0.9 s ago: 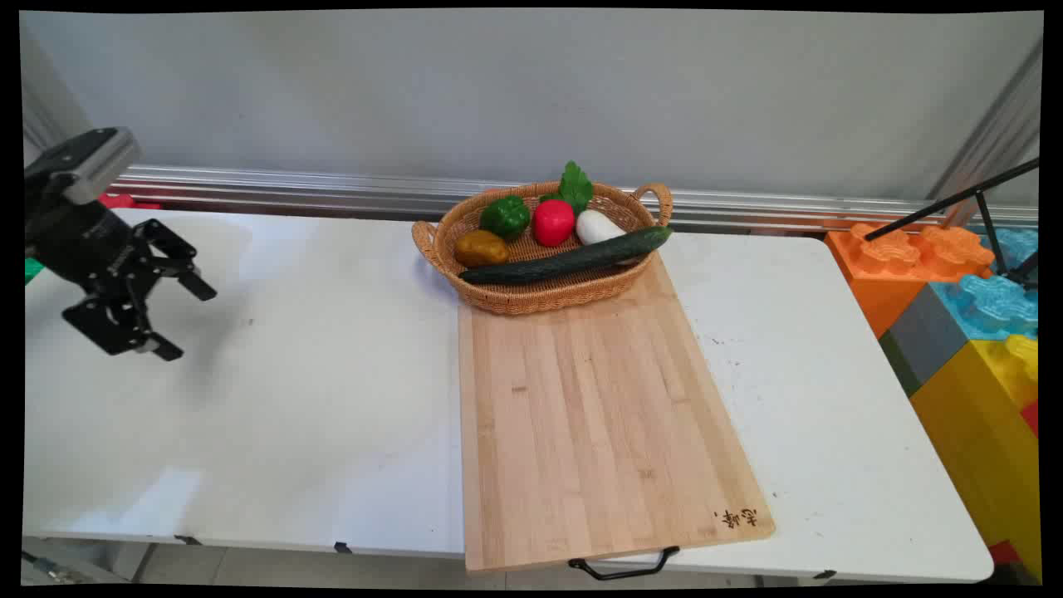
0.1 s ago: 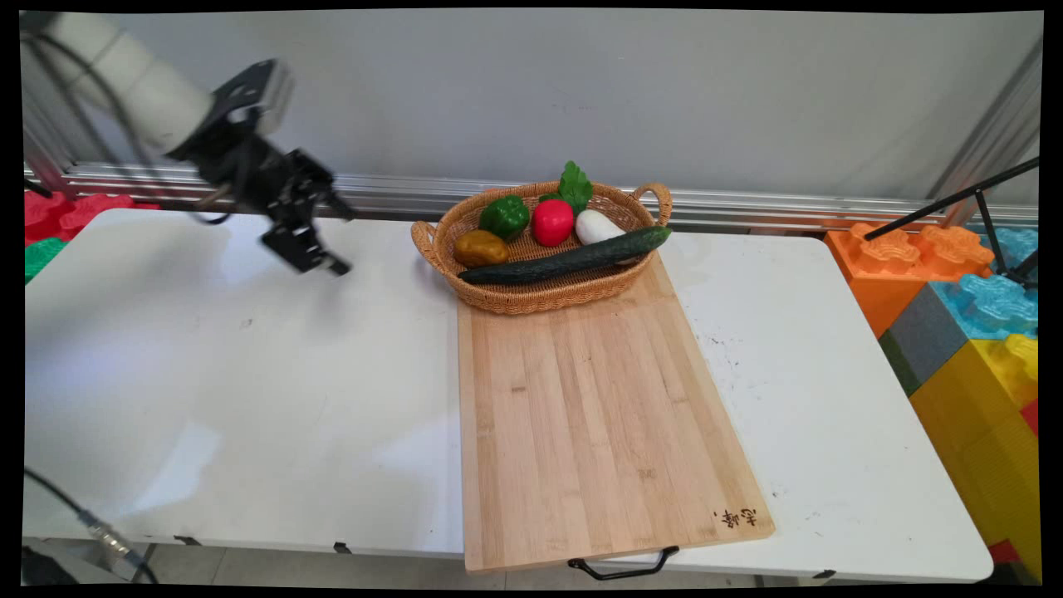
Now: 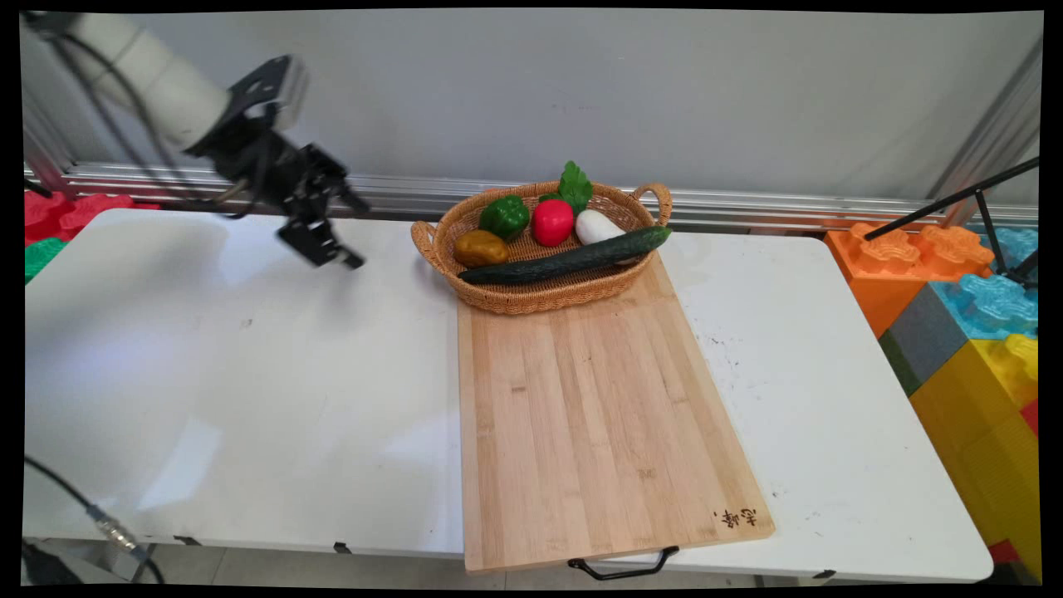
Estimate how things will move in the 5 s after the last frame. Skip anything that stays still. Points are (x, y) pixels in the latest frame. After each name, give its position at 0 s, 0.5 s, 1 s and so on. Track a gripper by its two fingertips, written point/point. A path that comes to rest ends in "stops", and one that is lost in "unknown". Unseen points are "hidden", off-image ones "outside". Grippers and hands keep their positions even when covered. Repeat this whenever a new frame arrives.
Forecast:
long green cucumber: (566, 261) (566, 261) (566, 261) (566, 261) (566, 261) (566, 259) (568, 243) (590, 211) (602, 243) (615, 317) (618, 391)
black robot gripper: (367, 209)/(360, 264) (453, 190)/(451, 243) (517, 206)/(515, 251) (536, 222)/(534, 259) (556, 238)/(554, 267) (572, 250)/(571, 273) (570, 234)/(573, 257) (591, 203)/(596, 227) (605, 233)/(611, 259) (622, 306)/(630, 331) (626, 381)/(633, 407)

